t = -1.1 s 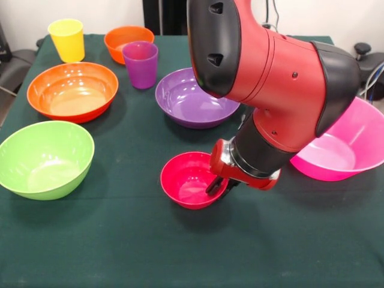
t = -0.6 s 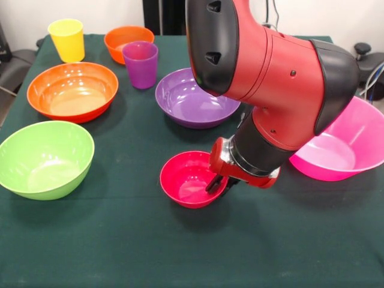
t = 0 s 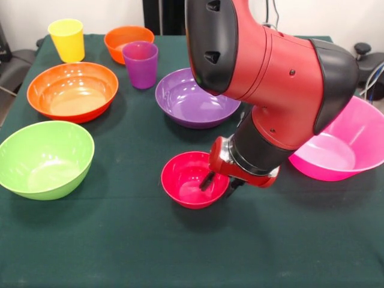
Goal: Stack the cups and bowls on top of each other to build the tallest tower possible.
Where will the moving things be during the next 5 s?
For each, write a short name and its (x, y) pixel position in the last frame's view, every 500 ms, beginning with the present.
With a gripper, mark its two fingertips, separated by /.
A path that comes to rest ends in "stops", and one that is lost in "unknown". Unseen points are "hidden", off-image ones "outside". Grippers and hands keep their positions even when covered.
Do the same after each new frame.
robot gripper: (202, 188)/(226, 196) (199, 187)/(229, 197) (199, 186)/(229, 196) (201, 171)/(231, 181) (203, 155)/(233, 165) (205, 140)/(235, 151) (207, 133)/(237, 144) (207, 127)/(238, 137) (204, 124)/(235, 135) (194, 124)/(225, 136) (185, 121)/(216, 134)

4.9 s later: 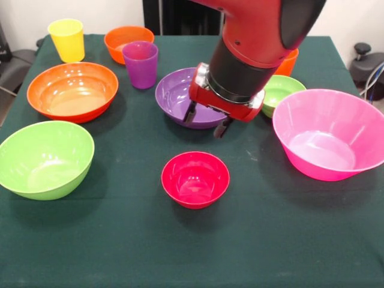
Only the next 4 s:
robot gripper: (186, 124)/(217, 136) (180, 112)/(211, 125) (182, 75)/(215, 89) (199, 25)/(232, 38) (199, 13)/(229, 26) (185, 4)/(212, 16) outside (152, 0)/(176, 10) (148, 12)/(172, 22)

